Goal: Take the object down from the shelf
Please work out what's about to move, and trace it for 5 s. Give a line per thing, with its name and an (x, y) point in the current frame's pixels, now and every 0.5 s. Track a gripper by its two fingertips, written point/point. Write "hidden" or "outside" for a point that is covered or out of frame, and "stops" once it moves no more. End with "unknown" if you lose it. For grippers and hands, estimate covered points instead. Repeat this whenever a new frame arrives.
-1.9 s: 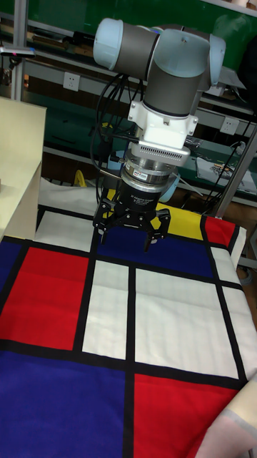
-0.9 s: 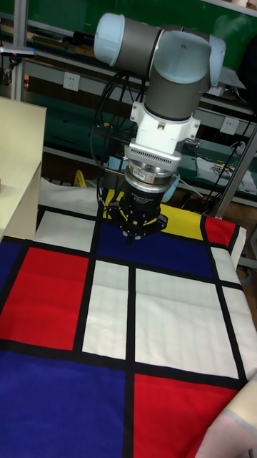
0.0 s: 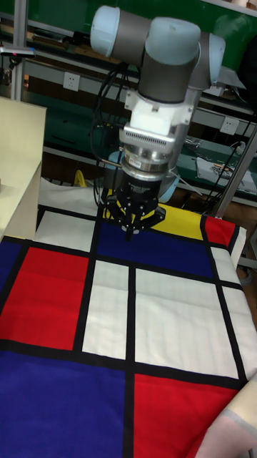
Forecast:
black two-finger gripper: (126, 240)/(129, 241) (127, 235)/(130, 236) (126, 233)/(129, 233) (130, 235)/(133, 236) (134, 235)/(137, 236) (136, 236)/(140, 237) (140, 251)/(143, 252) (143, 256)/(146, 257) (145, 259)/(148, 260) (140, 252)/(143, 253) (134, 244)/(137, 245)

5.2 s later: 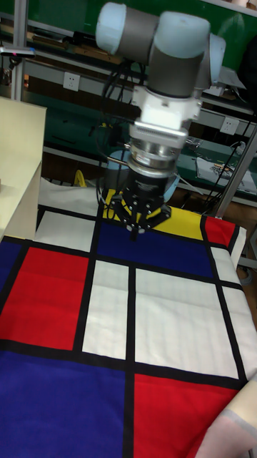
black two-finger gripper: (131, 240)/(135, 241) (126, 236)/(129, 236) (120, 236)/(123, 236) (111, 232)/(114, 233) (93, 208)/(96, 209) (73, 197)/(77, 197) (57, 187)/(61, 188) (55, 187)/(58, 188) (49, 188)/(53, 188) (38, 180)/(42, 181) (22, 170)/(26, 171)

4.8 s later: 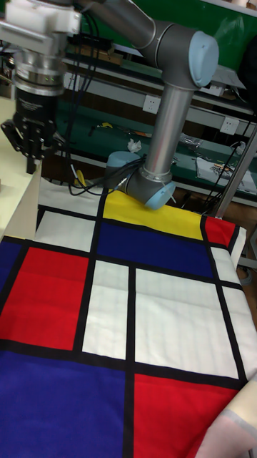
black two-finger gripper: (28, 172)/(32, 173) (14, 167)/(17, 168) (4, 164)/(8, 166) (4, 166)/(8, 167) (3, 167)/(7, 168) (2, 167)/(8, 169) (1, 166)/(11, 169) (0, 164)/(15, 168) (0, 164)/(14, 169) (1, 166)/(12, 169) (2, 167)/(10, 169)

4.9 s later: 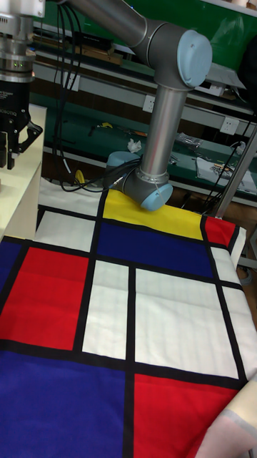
black two-finger gripper: (2, 167)/(10, 169) (2, 167)/(10, 169) (2, 167)/(10, 169) (2, 157)/(12, 160) (2, 152)/(12, 155) (2, 149)/(11, 151) (2, 146)/(10, 148) (2, 146)/(8, 148) (2, 147)/(6, 148) (1, 147)/(6, 148) (2, 149)/(7, 150)

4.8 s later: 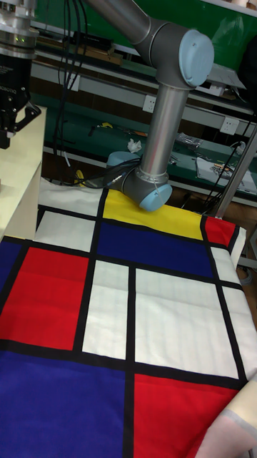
black two-finger gripper: (1, 147)/(6, 149) (2, 150)/(10, 152) (3, 154)/(14, 156) (3, 158)/(18, 161) (3, 165)/(22, 169) (2, 173)/(26, 177) (2, 173)/(27, 177) (3, 173)/(26, 177) (4, 174)/(25, 178) (4, 176)/(26, 180) (4, 177)/(26, 182)

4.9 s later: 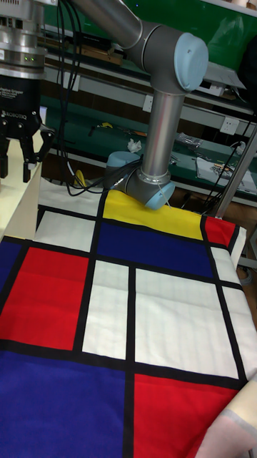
black two-finger gripper: (4, 177)/(26, 182) (4, 177)/(25, 181) (5, 177)/(23, 181) (4, 175)/(21, 179) (2, 173)/(20, 177) (1, 170)/(17, 175) (0, 167)/(11, 173) (0, 166)/(6, 172) (0, 172)/(6, 177) (0, 177)/(5, 181) (0, 180)/(3, 184)

